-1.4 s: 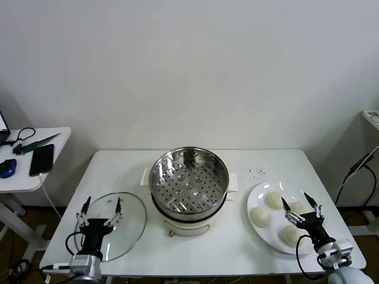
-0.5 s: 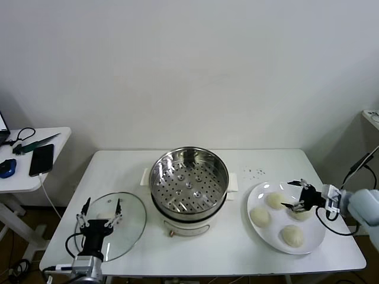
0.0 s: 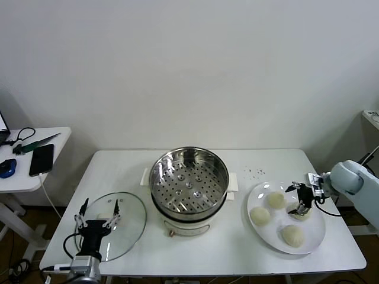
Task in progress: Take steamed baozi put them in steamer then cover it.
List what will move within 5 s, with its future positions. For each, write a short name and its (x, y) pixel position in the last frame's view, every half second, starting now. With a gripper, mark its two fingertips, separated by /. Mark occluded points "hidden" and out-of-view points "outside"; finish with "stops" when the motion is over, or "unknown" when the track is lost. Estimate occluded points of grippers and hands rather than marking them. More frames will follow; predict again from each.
white baozi: (275, 200) (275, 200) (275, 200) (271, 191) (264, 175) (252, 156) (216, 146) (194, 162) (190, 168) stops
robot's left gripper: (88, 199)/(116, 199) (84, 200)/(113, 200) (84, 201)/(112, 201) (82, 202)/(111, 202) (81, 204)/(110, 204) (78, 207)/(107, 207) (78, 206)/(107, 206) (80, 207)/(109, 207) (84, 207)/(112, 208) (84, 209)/(113, 209) (89, 208)/(117, 209)
robot's right gripper: (286, 193)/(289, 214) (279, 190)/(283, 209) (278, 192)/(282, 211) (276, 193)/(280, 209) (267, 176)/(274, 191) (237, 141)/(252, 152) (198, 148)/(216, 152) (182, 163)/(200, 164) (180, 168)/(200, 168) (181, 161)/(203, 163) (216, 146)/(234, 162)

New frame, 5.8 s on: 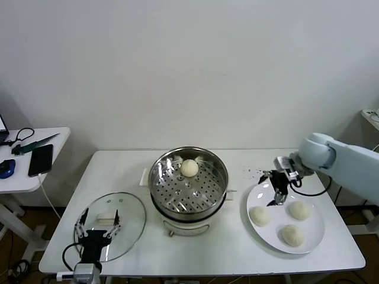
white baozi: (260, 217) (260, 216) (259, 216) (260, 211) (258, 186) (238, 163) (205, 171) (172, 180) (171, 186) stops
robot's right gripper: (263, 191)/(270, 213) (263, 204)/(270, 226) (259, 206)/(264, 227) (261, 206)/(265, 224) (260, 172)/(264, 189) (224, 140)/(228, 158) (184, 156)/(189, 172) (173, 175)/(178, 191) (171, 174)/(177, 194) (197, 161)/(205, 182) (246, 174)/(255, 197)

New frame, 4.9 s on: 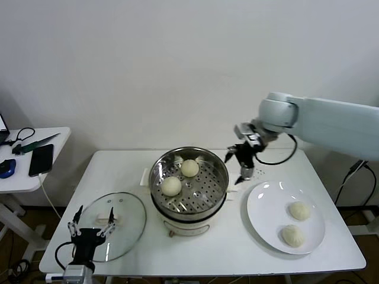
white baozi: (293, 235) (293, 235) (293, 235) (293, 235) (292, 234) (285, 214) (259, 169) (221, 159) (211, 175) (201, 190) (193, 202)
robot's left gripper: (82, 206)/(112, 207) (82, 209)/(112, 210) (83, 210)/(112, 211) (83, 211)/(112, 212) (82, 212)/(111, 212) (81, 212)/(110, 213) (83, 212)/(113, 213) (82, 213)/(111, 213) (76, 216)/(106, 216) (76, 218)/(106, 218) (79, 216)/(108, 216)
robot's right gripper: (236, 168)/(246, 190) (274, 203)/(284, 226) (287, 220)/(298, 244) (289, 224)/(301, 247) (289, 225)/(299, 244) (282, 202)/(293, 219) (247, 155)/(265, 166) (201, 163)/(221, 165) (187, 196)/(207, 193) (182, 203)/(205, 199) (187, 177)/(211, 177)

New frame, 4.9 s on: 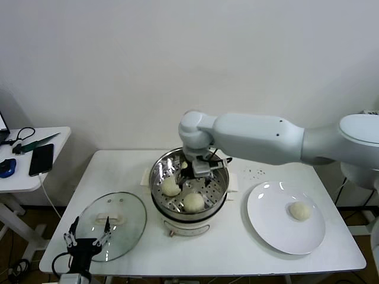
white baozi: (300, 211) (300, 211) (300, 211) (300, 211) (300, 211) (300, 211) (296, 204) (259, 168) (224, 157) (211, 172) (208, 180)
robot's left gripper: (78, 217)/(108, 217) (81, 214)/(110, 214) (80, 215)/(109, 215) (81, 216)/(110, 216) (81, 218)/(110, 218) (80, 218)/(109, 218) (81, 218)/(110, 218) (88, 214)/(117, 215) stops
robot's right gripper: (184, 185)/(208, 183) (211, 149)/(232, 162) (265, 159)/(275, 180) (289, 191)/(297, 212) (296, 200)/(303, 221) (298, 202)/(305, 222) (293, 195)/(299, 212) (259, 154)/(263, 171) (222, 151)/(226, 168) (208, 166)/(214, 182) (209, 175)/(215, 191)

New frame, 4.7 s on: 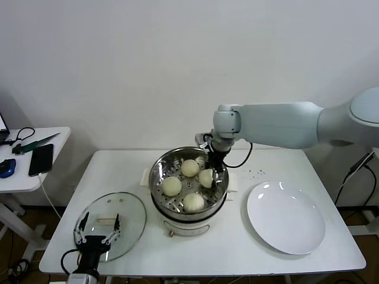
robot's left gripper: (89, 213)/(117, 214) (89, 212)/(118, 213) (90, 211)/(118, 213) (88, 211)/(116, 213) (89, 210)/(118, 213) (83, 209)/(112, 214) (97, 207)/(110, 222) (104, 207)/(110, 222) (105, 202)/(110, 216) (106, 199)/(110, 211) (107, 204)/(108, 208)
robot's right gripper: (209, 172)/(215, 188) (208, 173)/(215, 192) (208, 167)/(214, 187) (209, 149)/(210, 171) (226, 129)/(216, 149) (257, 142)/(239, 154) (279, 168)/(259, 175) (284, 177)/(263, 184) (284, 181)/(263, 188) (281, 185)/(261, 192) (278, 187)/(258, 195)

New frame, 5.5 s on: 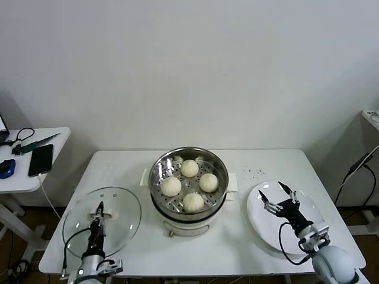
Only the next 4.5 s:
glass lid with white handle: (102, 223) (83, 214) (91, 194) (126, 181) (166, 174) (186, 178) (189, 180) stops
robot's left gripper: (102, 202)/(103, 203) (81, 193)/(82, 194) (83, 172)/(84, 173) (123, 151)/(124, 153) (165, 149)/(165, 150) (185, 153)/(185, 154) (189, 155)/(189, 157) (187, 157)/(188, 158) (189, 157)/(189, 159) (188, 156)/(189, 162)
robot's right gripper: (278, 184)/(258, 192) (279, 182)/(259, 190) (276, 178)/(256, 187) (275, 177)/(256, 185) (280, 177)/(261, 185) (285, 177)/(266, 185) stops

